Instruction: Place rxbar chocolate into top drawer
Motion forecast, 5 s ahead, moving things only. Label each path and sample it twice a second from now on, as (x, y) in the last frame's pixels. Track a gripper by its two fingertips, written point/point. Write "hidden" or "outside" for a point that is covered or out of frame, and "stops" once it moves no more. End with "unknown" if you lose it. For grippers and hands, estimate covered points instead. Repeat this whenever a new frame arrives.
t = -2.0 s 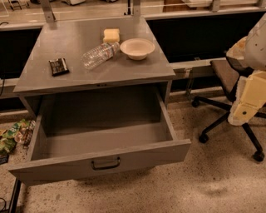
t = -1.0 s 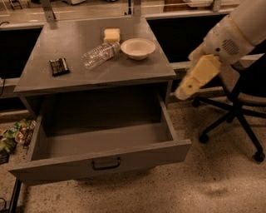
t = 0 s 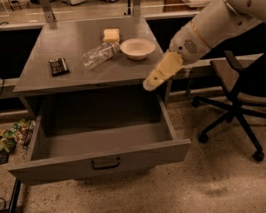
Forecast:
robot gripper: (147, 88)/(172, 70) (129, 73)/(155, 58) (105, 72)/(133, 61) (102, 72)/(131, 61) (97, 70)/(128, 60) (84, 68)/(119, 58) (71, 65)/(110, 57) (63, 54)/(106, 41) (44, 46)/(88, 30) (36, 54)/(78, 38) (27, 63)/(67, 47)

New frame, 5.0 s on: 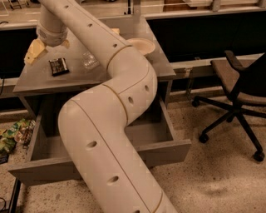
black rxbar chocolate bar: (59, 67) (59, 67) (59, 67) (59, 67) (59, 67) (61, 69) (67, 73) (66, 74) (68, 79) (71, 85) (74, 92)
robot gripper: (27, 63)/(67, 47) (32, 71)/(69, 53) (40, 74)/(71, 57) (48, 70)/(65, 60) (51, 69)/(63, 62) (53, 71)/(65, 64) (58, 75)/(70, 68) (57, 76)/(69, 69) (58, 81)/(71, 74) (61, 87)/(74, 81) (64, 93)/(77, 88)

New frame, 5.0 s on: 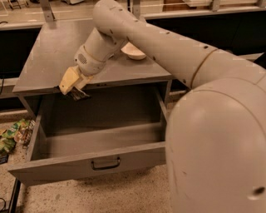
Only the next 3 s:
black rxbar chocolate bar: (74, 92) (80, 107) (85, 119) (87, 128) (89, 137) (91, 143) (91, 143)
robot gripper: (64, 93)/(77, 88) (69, 107)/(83, 103) (74, 119)/(88, 116) (70, 121)/(97, 118) (67, 122)/(106, 119) (68, 120)/(110, 118) (78, 110)/(104, 109)

